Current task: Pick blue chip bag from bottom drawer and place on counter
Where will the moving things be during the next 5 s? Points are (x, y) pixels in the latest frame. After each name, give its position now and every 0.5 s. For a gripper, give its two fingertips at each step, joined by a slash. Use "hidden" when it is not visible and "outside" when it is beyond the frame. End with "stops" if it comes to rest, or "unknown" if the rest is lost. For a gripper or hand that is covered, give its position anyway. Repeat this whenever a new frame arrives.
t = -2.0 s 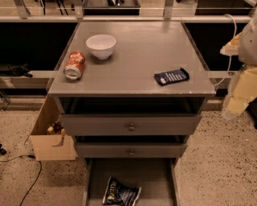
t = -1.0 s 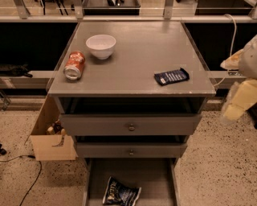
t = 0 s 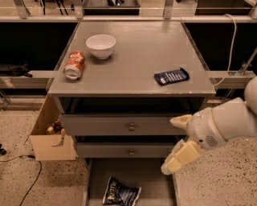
robot gripper: (170, 121)/(164, 171) (168, 122)/(161, 174) (165, 133)/(154, 182) (157, 151)/(141, 195) (157, 151)/(140, 192) (152, 155)/(135, 190) (153, 159)/(136, 188) (160, 164)/(143, 190) (157, 169)/(140, 193) (151, 172)/(134, 195) (149, 172)/(133, 195)

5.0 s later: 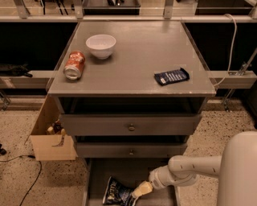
robot gripper: (149, 172)/(133, 195) (149, 175)/(131, 197) (149, 177)/(131, 198) (146, 185)/(127, 204) (143, 191)/(124, 204) (142, 190)/(123, 204) (141, 185)/(120, 204) (141, 183)/(119, 203) (140, 184)/(118, 203) (137, 185)/(117, 204) (134, 187)/(116, 204)

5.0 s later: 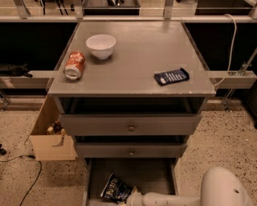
blue chip bag: (118, 190) (119, 189) (119, 188) (119, 187) (119, 187) (122, 184) (123, 183) (132, 181) (144, 181) (157, 182) (163, 181)
robot gripper: (134, 187)/(116, 204) (134, 186)/(116, 203) (134, 186)/(118, 199) (132, 187)/(121, 196) (132, 187)/(121, 196) (133, 184)/(125, 191) (133, 183)/(127, 189) (142, 182)/(136, 188) (154, 183)/(149, 189) (169, 185)/(163, 192) (176, 184)/(169, 192)

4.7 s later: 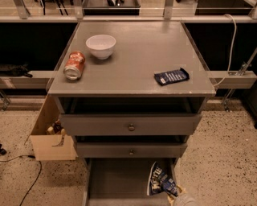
blue chip bag: (162, 182) (163, 180) (169, 176) (174, 171) (174, 170) (170, 157) (172, 146) (175, 139) (163, 114) (150, 83) (146, 76)
robot gripper: (174, 186)/(168, 193) (176, 183)/(169, 191) (184, 180)/(176, 191) (192, 176)/(183, 190) (193, 174)/(184, 189) (189, 159)/(180, 175) (191, 147)/(182, 164) (193, 139)/(186, 156) (182, 112)/(175, 130) (170, 79)/(163, 98) (167, 71)/(160, 91)

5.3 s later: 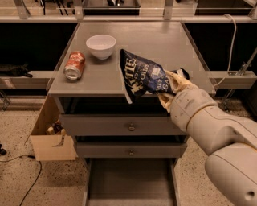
blue chip bag: (145, 76) (145, 67) (153, 49) (150, 44) (147, 39) (153, 37) (147, 44) (140, 56) (139, 58) (139, 59) (138, 62)
robot gripper: (165, 71)/(158, 92) (166, 61)/(159, 81) (173, 43)/(166, 62) (169, 41)/(161, 57) (165, 39)/(156, 52) (170, 39)/(159, 51) (164, 45)/(154, 58) (156, 55)/(148, 67) (155, 57)/(147, 69) (157, 55)/(145, 70) (162, 50)/(142, 75)

